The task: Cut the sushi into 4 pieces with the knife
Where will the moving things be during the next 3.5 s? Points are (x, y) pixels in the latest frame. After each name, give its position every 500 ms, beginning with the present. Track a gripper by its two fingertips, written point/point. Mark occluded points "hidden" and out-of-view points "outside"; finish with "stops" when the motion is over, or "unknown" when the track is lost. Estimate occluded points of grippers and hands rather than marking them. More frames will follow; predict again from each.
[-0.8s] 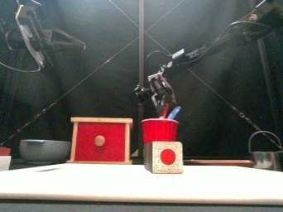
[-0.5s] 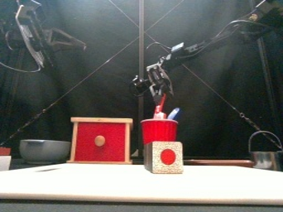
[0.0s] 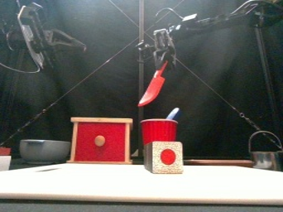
red plastic knife: (154, 86) (152, 76) (150, 66) (150, 62) (152, 66) stops
left gripper: (85, 46)/(84, 50) (86, 45)/(85, 49) (86, 43)/(85, 48) (90, 42)/(89, 46) (101, 40)/(99, 45) (111, 48)/(109, 58) (123, 60)/(117, 72) (130, 66)/(122, 77)
right gripper: (157, 69)/(160, 69) (161, 59)/(164, 59) (165, 48)/(168, 49) (170, 44)/(172, 46) (177, 51)/(179, 54) (180, 53)/(181, 56) stops

